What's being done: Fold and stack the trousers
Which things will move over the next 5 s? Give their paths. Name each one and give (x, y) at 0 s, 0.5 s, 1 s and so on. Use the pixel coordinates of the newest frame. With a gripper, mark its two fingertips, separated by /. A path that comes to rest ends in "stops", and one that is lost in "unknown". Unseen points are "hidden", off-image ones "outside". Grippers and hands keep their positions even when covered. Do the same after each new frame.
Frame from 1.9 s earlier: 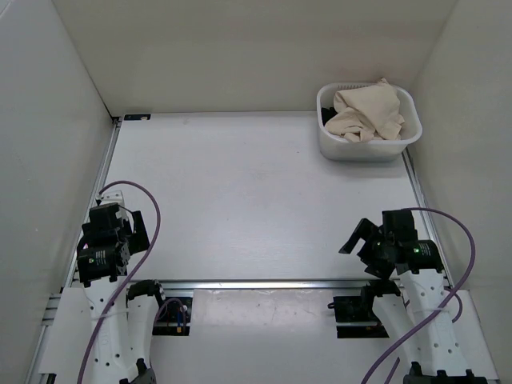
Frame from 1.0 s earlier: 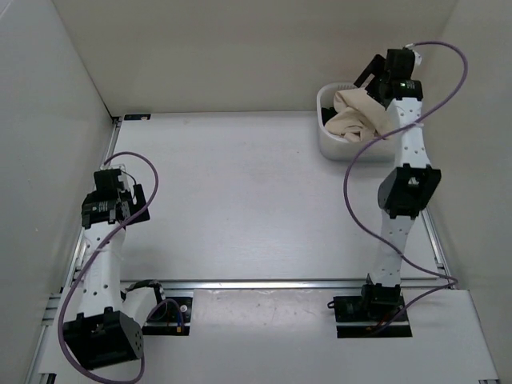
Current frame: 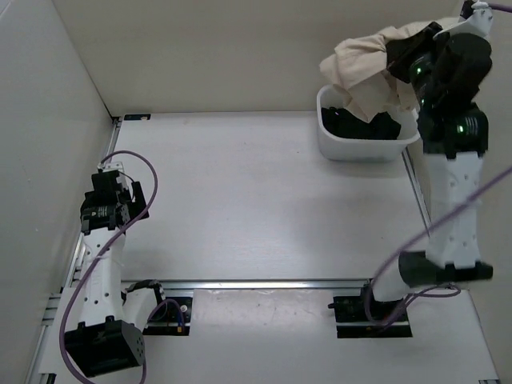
beige trousers: (374, 70) (266, 133) (244, 147) (235, 153) (238, 158) (225, 169) (253, 191) (276, 209) (278, 211) (267, 161) (275, 176)
robot's left gripper: (110, 219)/(138, 212) (108, 213)/(137, 206) (112, 199)/(141, 193) (166, 178)/(190, 179) (194, 180)/(194, 180) (140, 159)/(140, 159) (147, 239)/(163, 235) (151, 195)/(177, 194) (211, 201)/(218, 205) (145, 142)/(145, 142) (150, 188)/(151, 188)
robot's right gripper: (391, 43)/(391, 44) (248, 93)/(267, 93) (250, 177)/(276, 177) (261, 176)/(283, 185) (266, 182)/(266, 182) (322, 170)/(322, 170) (354, 202)/(354, 202) (394, 177)/(394, 177) (389, 189)/(389, 189) (466, 148)/(466, 148) (453, 63)/(453, 63)

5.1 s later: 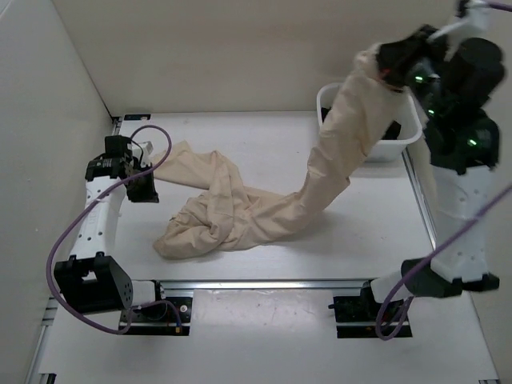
beige trousers: (278, 186) (229, 209) (231, 200) (236, 189) (241, 178) (271, 180) (307, 185) (308, 186) (308, 186) (303, 187) (285, 191)
robot's left gripper: (158, 200)/(158, 200) (139, 192)/(165, 188) (176, 198)/(199, 200) (188, 216)/(188, 216) (176, 177)/(176, 177) (156, 161)/(165, 164) (186, 203)/(198, 206) (203, 206)/(222, 212) (262, 211)/(279, 228) (278, 222)/(278, 222) (127, 147)/(127, 147)
robot's right gripper: (372, 47)/(372, 47) (180, 161)/(198, 160) (266, 184)/(292, 189) (294, 223)/(314, 235) (312, 198)/(312, 198) (363, 99)/(363, 99) (242, 125)/(262, 127) (316, 143)/(341, 155) (366, 194)/(381, 215) (373, 211)/(373, 211) (385, 177)/(385, 177)

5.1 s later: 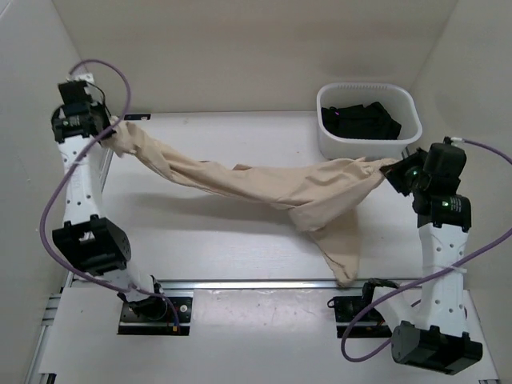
beige trousers: (282, 192) (300, 219) (301, 224) (301, 225) (292, 219) (230, 184) (230, 182) (231, 180) (242, 178) (248, 182) (244, 222)
robot's left gripper: (106, 132)/(106, 132) (156, 129)/(181, 130) (257, 214)/(274, 234) (269, 242)/(283, 257) (238, 203)/(238, 203) (175, 147)/(200, 151) (139, 217)/(165, 214) (170, 235)/(176, 234) (111, 188)/(111, 188) (88, 188)/(88, 188) (95, 267)/(95, 267)
robot's right gripper: (383, 167)/(383, 167) (380, 134)/(380, 134) (375, 161)/(375, 161) (377, 178)/(377, 178) (370, 192)/(370, 192) (332, 201)/(332, 201) (332, 196)/(332, 196) (340, 194)/(340, 194) (386, 167)/(386, 167) (386, 188)/(386, 188) (379, 256)/(379, 256)

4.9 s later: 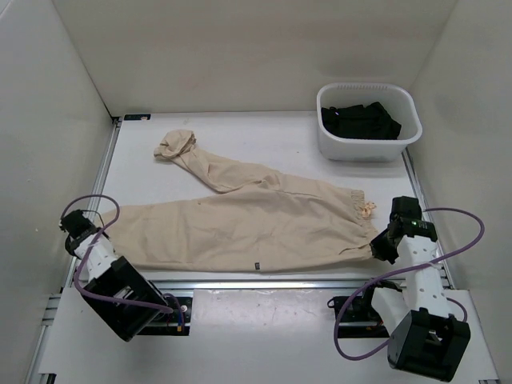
beige trousers: (244, 222) (243, 225) (239, 226) (238, 226) (238, 226) (238, 225) (238, 225) (240, 223) (244, 226) (242, 224) (240, 234)
robot's left gripper: (99, 265)/(99, 265) (69, 264)/(90, 241) (144, 149)/(167, 145) (176, 154)/(195, 155) (170, 162)/(173, 162) (133, 184)/(152, 179) (143, 168)/(166, 163) (146, 168)/(146, 168) (129, 228)/(129, 228) (91, 160)/(91, 160) (111, 202)/(111, 202)
robot's right gripper: (376, 255)/(376, 255) (390, 228)/(406, 254) (377, 190)/(394, 212) (354, 182)/(369, 201) (357, 197)/(357, 197) (369, 196)/(369, 196) (368, 198)/(368, 198) (371, 193)/(371, 193) (378, 199)/(378, 199) (385, 204)/(385, 205) (384, 205)/(402, 227)

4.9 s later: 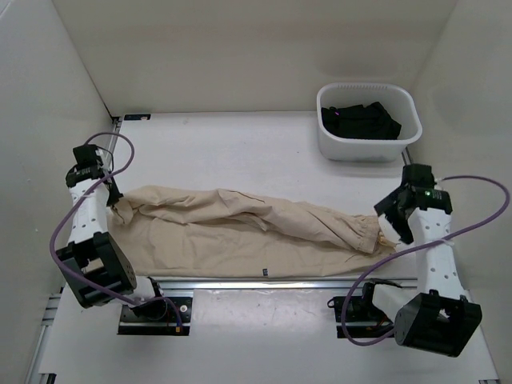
beige trousers: (240, 234) (240, 234) (241, 233) (236, 214) (238, 223) (242, 225) (241, 211) (245, 222) (249, 231) (251, 234) (252, 234)
robot's left gripper: (111, 203)/(111, 203) (109, 201)/(109, 201) (103, 190)/(103, 190) (83, 159)/(83, 159) (88, 214)/(88, 214) (110, 256)/(111, 256) (92, 183)/(94, 183) (108, 253)/(109, 253) (106, 276)/(106, 275) (97, 292)/(118, 282) (87, 245)/(111, 232)
robot's right gripper: (382, 217)/(401, 238) (356, 216)/(367, 239) (368, 220)/(368, 220) (387, 174)/(387, 174) (383, 195)/(383, 195) (378, 201)/(378, 201) (372, 163)/(372, 163) (389, 180)/(389, 180) (393, 208)/(393, 208) (395, 208)/(404, 223) (374, 188)/(383, 193)

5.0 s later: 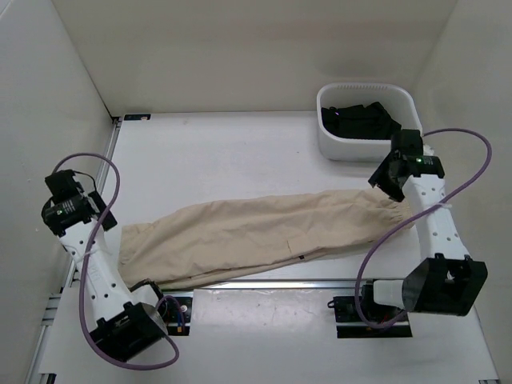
beige trousers: (252, 234) (252, 234) (252, 235) (252, 234) (251, 230) (251, 230) (247, 225) (249, 216) (250, 214) (248, 212) (254, 216)
robot's left gripper: (78, 243)/(105, 229) (112, 246)/(128, 239) (129, 254)/(134, 251) (115, 239)/(117, 237) (99, 229)/(114, 221) (120, 214)/(134, 211) (127, 246)/(140, 246) (130, 215)/(143, 215) (130, 216)/(144, 216) (130, 217)/(145, 217) (134, 224)/(151, 224)
robot's right gripper: (376, 186)/(391, 196) (360, 232)/(360, 232) (358, 229)/(358, 229) (359, 229)/(359, 229) (349, 222)/(359, 228) (359, 192)/(361, 193) (362, 195)/(362, 195) (369, 172)/(387, 188) (368, 216)/(384, 238) (368, 209)/(373, 218) (400, 214)/(400, 215)

